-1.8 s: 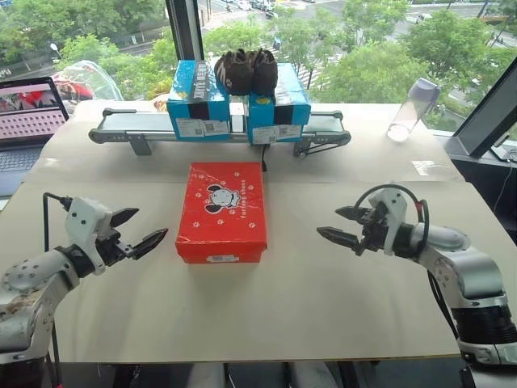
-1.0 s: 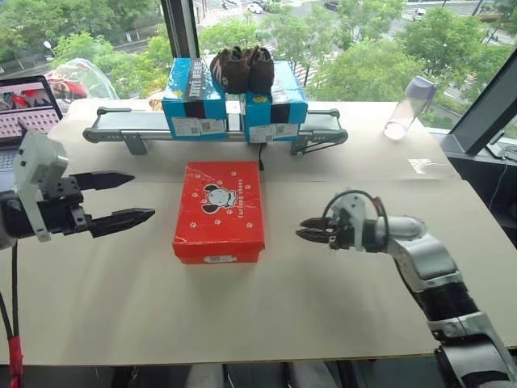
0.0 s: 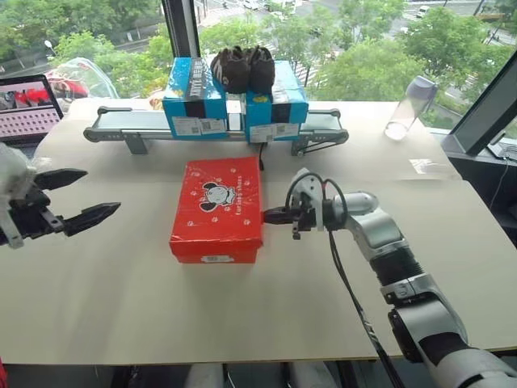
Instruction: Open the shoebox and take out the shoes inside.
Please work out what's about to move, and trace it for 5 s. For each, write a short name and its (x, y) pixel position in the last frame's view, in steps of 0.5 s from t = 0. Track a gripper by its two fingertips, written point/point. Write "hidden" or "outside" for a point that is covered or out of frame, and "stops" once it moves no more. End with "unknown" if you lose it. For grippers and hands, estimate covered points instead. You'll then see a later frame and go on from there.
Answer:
red shoebox: (218, 211) (217, 213) (217, 213) (221, 213) (244, 230) (257, 241) (257, 241) (257, 241) (257, 241) (250, 232) (224, 227)
left gripper: (88, 172)/(121, 204) (121, 189)/(150, 211) (153, 204)/(167, 217) (182, 218)/(184, 224) (204, 250)/(206, 253) (200, 258)/(202, 260) (154, 222)/(157, 229) (156, 207)/(164, 231) (158, 191)/(171, 234) (133, 170)/(150, 217) (108, 136)/(129, 198)
right gripper: (260, 213)/(259, 217) (287, 214)/(286, 217) (275, 216)/(274, 218) (258, 224)/(258, 227) (287, 241)/(286, 244) (308, 251)/(307, 254) (329, 240)/(328, 242) (319, 236)/(318, 239) (309, 233)/(309, 235) (279, 198)/(279, 202) (190, 193)/(190, 196)

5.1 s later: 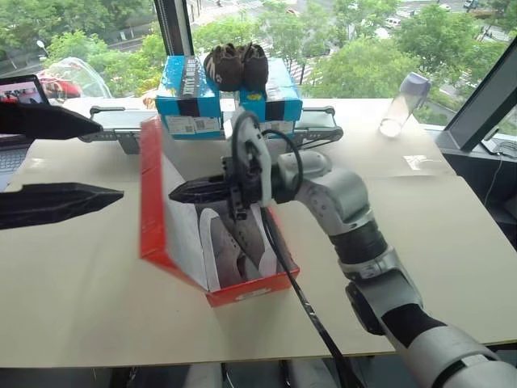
red shoebox: (218, 226) (215, 236) (212, 245) (209, 253) (209, 253) (209, 253) (209, 253) (210, 252) (210, 252) (210, 235) (207, 235)
grey sneaker with white sole: (221, 253) (221, 253) (221, 253) (221, 253) (221, 253) (221, 253) (221, 253) (222, 252) (222, 251) (221, 237) (218, 237)
left gripper: (103, 129)/(124, 194) (109, 155)/(126, 211) (115, 181)/(128, 227) (121, 201)/(132, 240) (127, 199)/(136, 239) (131, 198)/(141, 238) (133, 198)/(143, 237) (134, 197)/(145, 235) stops
right gripper: (170, 194)/(169, 197) (193, 196)/(193, 199) (216, 198)/(217, 201) (235, 203)/(237, 206) (234, 206)/(235, 210) (235, 216)/(237, 219) (241, 220)/(244, 223) (246, 220)/(249, 223) (252, 224)/(254, 227) (247, 242)/(250, 245) (255, 237)/(258, 241)

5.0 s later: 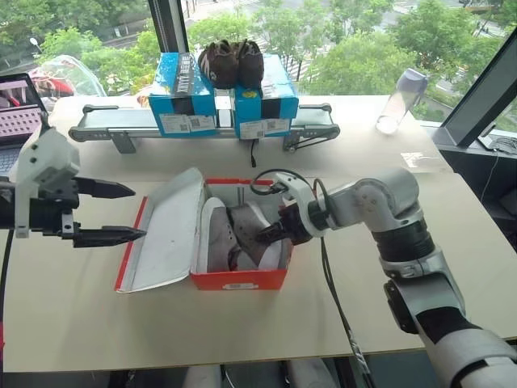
red shoebox: (207, 235) (204, 236) (202, 237) (201, 237) (201, 237) (201, 237) (201, 237) (201, 237) (201, 237) (198, 237) (194, 237)
grey sneaker with white sole: (255, 234) (288, 204) (321, 174) (349, 189) (367, 209) (371, 213) stops
left gripper: (136, 193)/(147, 233) (141, 188)/(152, 227) (146, 183)/(156, 221) (152, 181)/(161, 219) (154, 182)/(163, 220) (140, 175)/(153, 212) (132, 178)/(148, 215) (132, 180)/(148, 216) (134, 181)/(150, 217) (132, 185)/(149, 221) (128, 188)/(146, 224)
right gripper: (255, 237)/(258, 241) (284, 205)/(286, 209) (313, 173)/(314, 178) (351, 178)/(351, 182) (392, 178)/(392, 181) (304, 164)/(302, 167) (231, 211)/(233, 215) (220, 235)/(223, 238) (222, 249)/(225, 252) (208, 260)/(211, 263) (198, 264)/(201, 268)

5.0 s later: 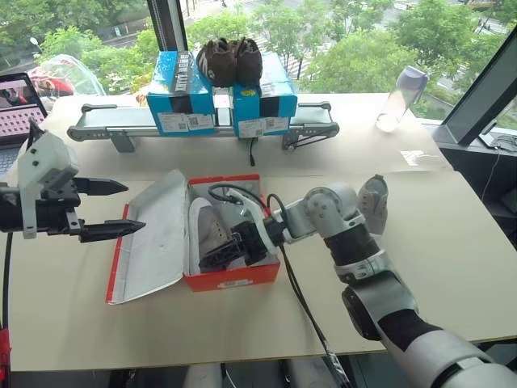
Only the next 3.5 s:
grey sneaker with white sole: (209, 238) (212, 238) (255, 157) (311, 187) (331, 203) stops
left gripper: (128, 188)/(146, 224) (132, 183)/(149, 219) (146, 177)/(161, 212) (163, 175)/(175, 210) (169, 178)/(180, 213) (167, 175)/(180, 209) (127, 141)/(155, 157) (92, 210)/(131, 213)
right gripper: (198, 264)/(201, 268) (204, 250)/(207, 253) (243, 153)/(244, 157) (301, 190)/(304, 194) (323, 207)/(327, 213) (342, 169)/(332, 190) (353, 153)/(347, 160) (387, 208)/(356, 213)

